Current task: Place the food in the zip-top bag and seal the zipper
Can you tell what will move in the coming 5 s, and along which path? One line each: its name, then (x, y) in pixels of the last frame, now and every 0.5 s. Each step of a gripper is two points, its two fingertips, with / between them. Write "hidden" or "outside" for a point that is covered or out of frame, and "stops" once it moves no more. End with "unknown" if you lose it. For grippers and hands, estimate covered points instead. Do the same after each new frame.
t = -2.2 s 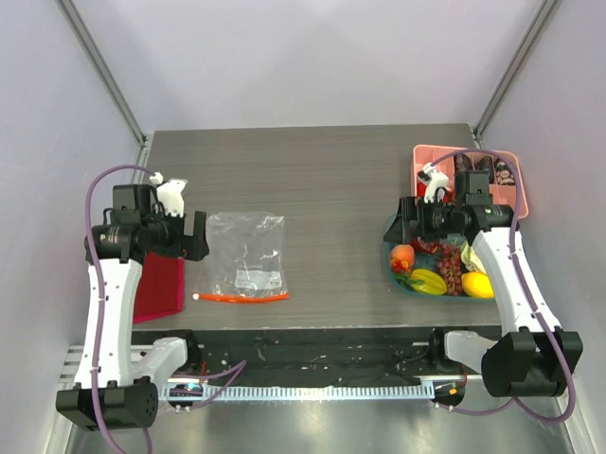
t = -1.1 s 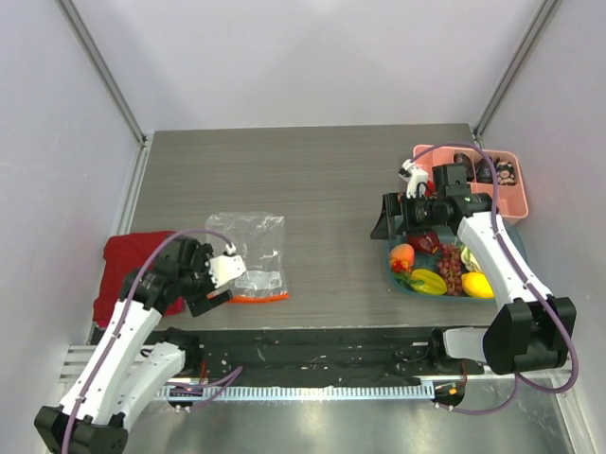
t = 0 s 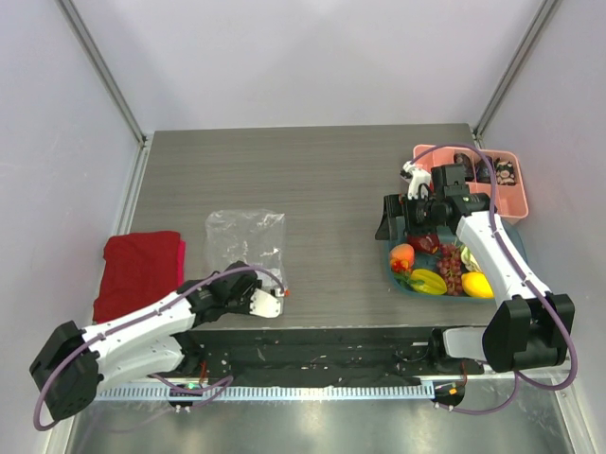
clear zip-top bag with orange zipper: (244, 255) (259, 244) (286, 229) (289, 219) (254, 210) (281, 226) (302, 233) (310, 238) (311, 243) (300, 243) (293, 244)
left gripper: (254, 297)/(253, 289) (263, 271)/(264, 269) (285, 241)/(287, 239) (295, 224)/(297, 222) (267, 213)/(268, 211) (306, 220)/(308, 218) (328, 224)/(330, 223) (306, 223)/(308, 221) (288, 225)/(290, 223) (301, 231)/(303, 229) (309, 234)/(311, 233)
right gripper: (376, 237)/(392, 238) (374, 227)/(391, 231) (358, 211)/(378, 217) (333, 201)/(356, 210) (325, 198)/(352, 209) (330, 212)/(351, 221) (335, 220)/(345, 226) (348, 227)/(353, 230) (360, 232)/(369, 235) (391, 239)/(410, 235) (424, 244)/(444, 233)

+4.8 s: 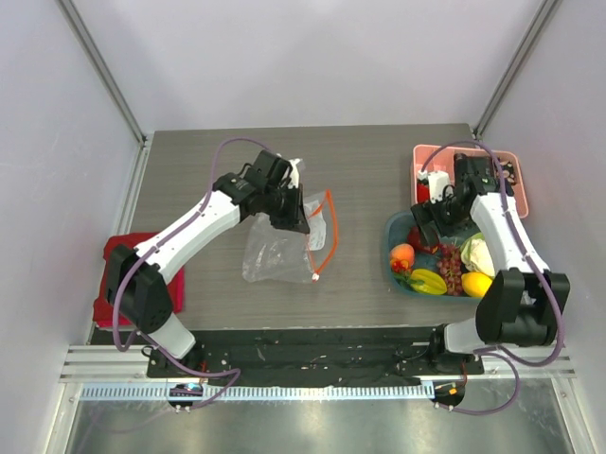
clear zip-top bag with orange zipper: (293, 244) (295, 245) (306, 241) (323, 236) (329, 225) (337, 220) (343, 217) (343, 219) stops
dark red apple: (424, 238) (425, 238) (424, 235) (379, 194) (363, 207) (347, 223) (330, 231) stops
orange peach: (402, 256) (402, 256) (402, 256) (402, 256) (402, 256) (402, 256) (402, 256) (402, 256) (403, 256) (407, 243) (408, 207)
left gripper: (308, 234)/(310, 232) (313, 236)/(315, 235) (325, 232)/(326, 230) (341, 220)/(343, 218) (345, 204)/(347, 202) (350, 201)/(352, 199) (346, 206)/(348, 204) (343, 210)/(345, 208) stops
right gripper: (425, 245)/(445, 233) (421, 242)/(440, 234) (421, 239)/(439, 231) (374, 208)/(387, 194) (356, 218)/(366, 202) (349, 227)/(365, 231) (388, 231)/(406, 238) (406, 254)/(422, 250) (402, 256)/(421, 250) (400, 248)/(418, 243) (400, 217)/(417, 218)

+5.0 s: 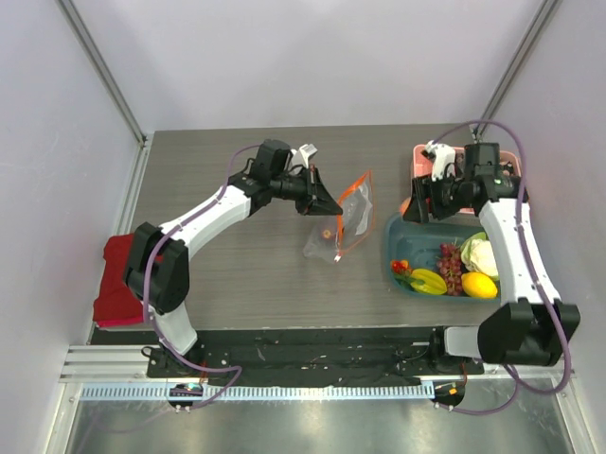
orange peach: (414, 208) (358, 202) (355, 228) (324, 240) (321, 245) (333, 249) (330, 257) (328, 260) stops
white cauliflower with green leaves: (482, 256) (482, 256) (482, 256) (482, 256) (482, 256) (482, 256) (482, 256) (482, 256) (482, 256) (479, 255) (480, 243)
left gripper: (341, 214)/(343, 212) (342, 210)/(344, 208) (343, 208)/(345, 206) (343, 207)/(345, 205) (340, 210)/(342, 208) (311, 207)/(313, 205) (309, 216)/(311, 215) (316, 220)/(318, 219) (320, 222)/(322, 220) stops
right gripper: (405, 218)/(422, 219) (353, 215)/(370, 208) (350, 214)/(367, 224) (366, 214)/(379, 226) (370, 215)/(375, 220) (363, 204)/(366, 206) (362, 202)/(377, 201) (423, 223)/(449, 215) (467, 246)/(493, 237) (470, 254)/(492, 244) (475, 240)/(493, 233)

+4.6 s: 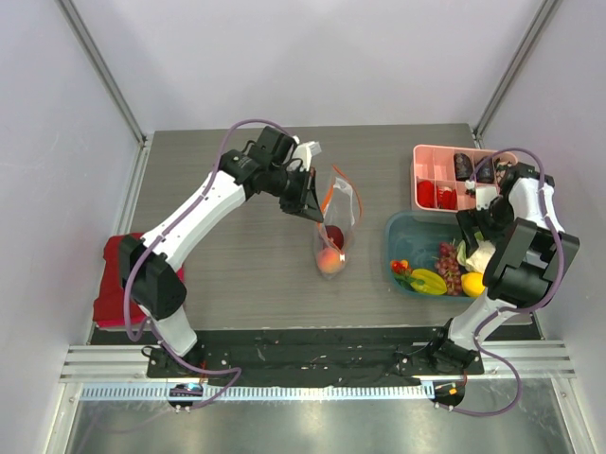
orange peach: (329, 261) (329, 261) (329, 262) (328, 261) (327, 258) (328, 255) (329, 256) (326, 261) (334, 262) (343, 264) (342, 269)
white cauliflower with green leaves: (478, 254) (480, 239) (482, 224) (428, 181) (357, 173) (336, 199) (342, 213) (346, 231) (347, 231) (347, 230) (343, 233)
left gripper: (321, 222)/(323, 220) (321, 223)/(323, 221) (322, 223)/(324, 221) (321, 222)/(323, 220) (318, 217)/(320, 215) (316, 211)/(318, 209) (319, 208)/(321, 206) (319, 208)/(321, 206) (319, 208)/(321, 207) (320, 209)/(322, 207) (318, 214)/(320, 212)
right gripper: (470, 254)/(490, 244) (477, 236)/(494, 229) (484, 218)/(498, 214) (437, 182)/(445, 170) (371, 177)/(378, 169) (346, 200)/(356, 205) (342, 212)/(361, 216) (337, 193)/(360, 198) (345, 194)/(360, 198) (354, 197)/(361, 200) (362, 205)/(365, 207)

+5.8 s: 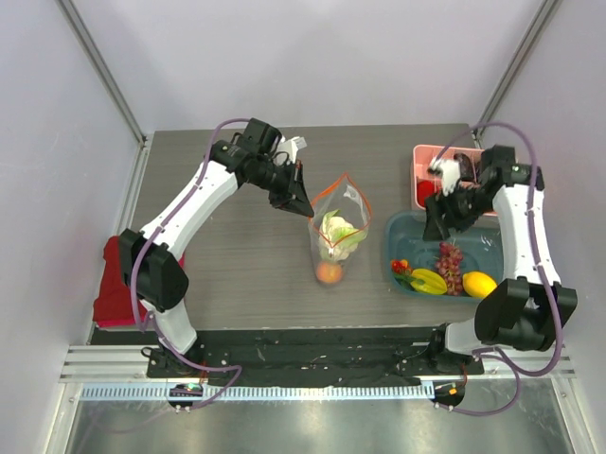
yellow-green starfruit: (428, 282) (430, 282) (436, 283) (440, 283) (441, 283) (440, 283) (440, 284) (441, 285) (438, 276) (433, 236) (398, 197)
yellow lemon: (480, 285) (480, 285) hidden (491, 271) hidden hidden (493, 270) (489, 275) stops
right gripper: (426, 238)/(443, 238) (412, 253)/(431, 263) (406, 265)/(424, 279) (433, 254)/(439, 255) (416, 258)/(431, 268) (399, 264)/(421, 283) (404, 270)/(426, 284) (415, 280)/(435, 291) (427, 280)/(441, 274) (427, 243)/(442, 240) (390, 207)/(409, 211)

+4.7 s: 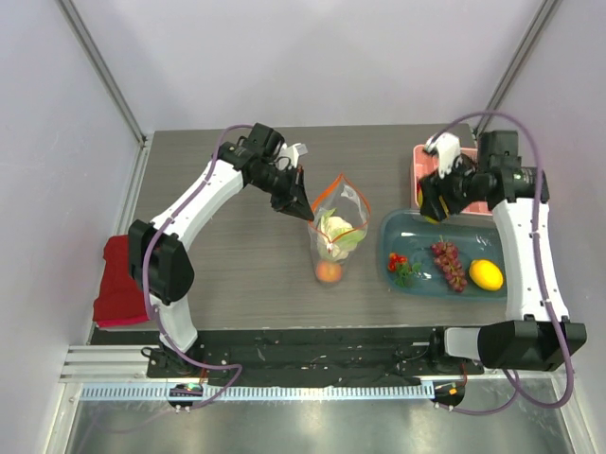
yellow-green starfruit: (431, 205) (365, 190) (341, 198) (340, 215) stops
bunch of red grapes: (449, 265) (449, 265) (449, 265) (449, 265) (449, 265) (449, 265) (448, 265) (445, 265) (384, 214) (329, 170) (329, 187)
right gripper: (423, 212)/(440, 219) (356, 203)/(378, 202) (334, 200)/(355, 206) (336, 197)/(356, 216) (354, 185)/(374, 204) (422, 232)/(438, 234) (439, 263)/(461, 254) (440, 260)/(449, 256) (382, 211)/(390, 208) (329, 170)/(338, 168) (329, 188)/(339, 192)

